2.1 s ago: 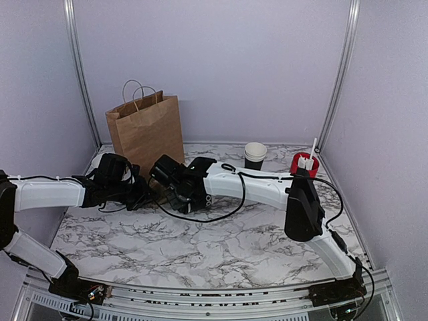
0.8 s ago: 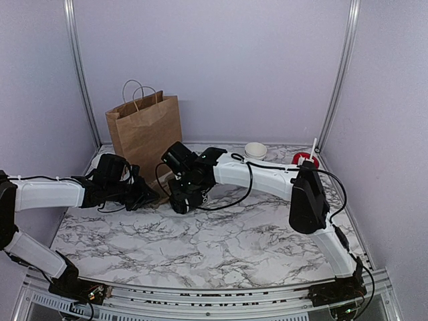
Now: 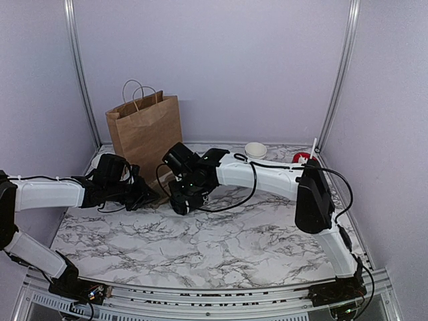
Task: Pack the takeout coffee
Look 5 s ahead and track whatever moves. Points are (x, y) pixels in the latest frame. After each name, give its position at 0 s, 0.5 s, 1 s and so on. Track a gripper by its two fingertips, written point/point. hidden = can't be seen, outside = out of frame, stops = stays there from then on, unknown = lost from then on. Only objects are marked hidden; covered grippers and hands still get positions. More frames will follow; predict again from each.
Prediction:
robot's left gripper: (157, 197)/(159, 196) (157, 197)/(158, 195) (159, 202)/(164, 198) (164, 201)/(168, 197) (164, 200)/(168, 197) (165, 201)/(169, 198) (168, 195)/(173, 191) (178, 190)/(184, 187) (162, 188)/(168, 184) (151, 190)/(156, 186) (147, 189)/(152, 185)
robot's right gripper: (182, 194)/(182, 193) (183, 177)/(189, 176) (189, 198)/(208, 195) (207, 194)/(221, 195) (206, 192)/(220, 193) (203, 195)/(217, 195) (203, 198)/(217, 198) (204, 200)/(218, 201) (186, 195)/(205, 190) (167, 195)/(183, 187) (171, 199)/(184, 191)

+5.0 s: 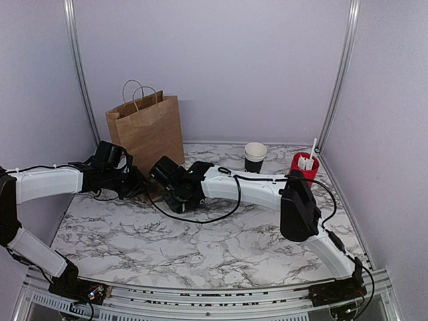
black lidded coffee cup: (186, 199) (187, 199) (192, 197) (200, 195) (210, 195) stops
robot's left gripper: (147, 189)/(152, 185) (147, 189)/(152, 185) (147, 188)/(152, 184) (152, 191)/(156, 187) (165, 195)/(170, 192) (173, 194)/(178, 191) (186, 179)/(191, 175) (204, 159)/(206, 157) (216, 182)/(217, 181) (219, 172)/(220, 170) (217, 181)/(218, 179)
robot's right gripper: (171, 199)/(184, 191) (176, 197)/(182, 192) (181, 186)/(187, 184) (202, 181)/(207, 182) (217, 183)/(223, 187) (221, 183)/(232, 189) (207, 173)/(218, 174) (214, 186)/(216, 186) stops

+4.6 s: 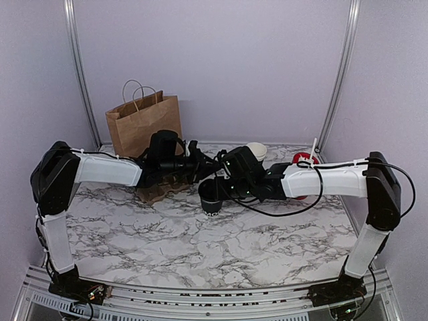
black lidded coffee cup: (211, 197) (211, 197) (211, 197) (211, 197) (211, 195) (211, 190) (211, 188) stops
robot's left gripper: (220, 168)/(221, 166) (217, 180)/(217, 178) (220, 160)/(220, 157) (215, 183)/(216, 181) (216, 183)/(217, 181) (216, 183)/(217, 181) (216, 182)/(217, 180) (191, 155)/(192, 153) (168, 158)/(169, 156) stops
robot's right gripper: (215, 189)/(215, 189) (214, 189)/(215, 189) (214, 188)/(215, 188) (214, 188)/(215, 188) (216, 178)/(218, 178) (221, 206)/(221, 206) (220, 174)/(221, 174) (205, 153)/(206, 154) (197, 172)/(197, 173) (195, 166)/(196, 167) (201, 176)/(201, 176)

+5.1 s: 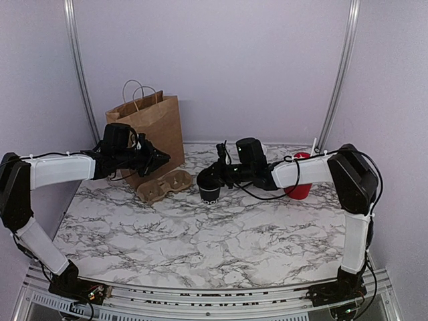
black lidded coffee cup: (209, 186) (211, 186) (211, 186) (211, 186) (211, 186) (211, 186) (212, 185) (216, 186) (222, 190) (228, 193) (242, 200)
robot's left gripper: (168, 159)/(169, 157) (170, 157)/(172, 153) (153, 159)/(168, 145) (131, 170)/(153, 162) (122, 170)/(145, 165) (119, 169)/(143, 165) (117, 169)/(140, 164) (118, 169)/(141, 164) (118, 170)/(141, 165) stops
robot's right gripper: (201, 176)/(202, 176) (199, 171)/(203, 173) (187, 160)/(208, 158) (197, 176)/(221, 169) (200, 175)/(221, 168) (202, 179)/(220, 173) (202, 178)/(220, 173) (207, 179)/(224, 174) (211, 181)/(229, 176) (218, 183)/(236, 178) (231, 188)/(249, 184)

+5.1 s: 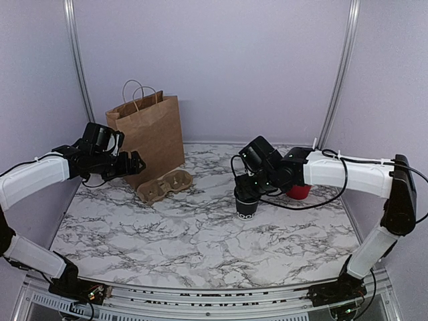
black lidded coffee cup: (246, 202) (287, 212) (295, 212) (303, 211) (311, 211) stops
brown cardboard cup carrier: (165, 186) (165, 186) (165, 186) (165, 186) (165, 186) (165, 186) (165, 186) (164, 187) (165, 188) (168, 190) (174, 188)
robot's left gripper: (122, 171)/(144, 166) (125, 173)/(146, 167) (125, 174)/(147, 168) (126, 174)/(147, 168) (126, 174)/(147, 168) (126, 174)/(148, 168) (125, 181)/(147, 173) (129, 202)/(140, 193) (140, 201)/(143, 198) (147, 200)/(147, 200) (150, 197)/(150, 197)
robot's right gripper: (239, 190)/(257, 186) (281, 199)/(300, 199) (305, 199)/(323, 202) (301, 198)/(326, 204) (300, 196)/(325, 202) (303, 192)/(330, 199) (293, 161)/(320, 166) (283, 137)/(308, 140) (290, 126)/(314, 130) (285, 127)/(308, 131) (284, 127)/(307, 131)

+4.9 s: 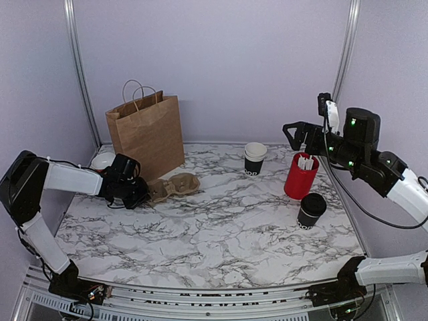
brown cardboard cup carrier: (171, 187) (192, 195) (218, 209) (235, 215) (249, 220) stops
robot's left gripper: (149, 198)/(149, 197) (162, 199)/(162, 199) (187, 215)/(187, 215) (217, 219)/(223, 215) (200, 210)/(219, 203) (174, 181)/(198, 175) (142, 155)/(167, 146) (111, 130)/(136, 117) (98, 130)/(120, 116) (95, 128)/(116, 114) (93, 122)/(115, 110)
robot's right gripper: (284, 127)/(307, 131) (279, 130)/(302, 133) (274, 138)/(297, 140) (274, 145)/(298, 148) (269, 155)/(293, 158) (272, 154)/(297, 156) stops

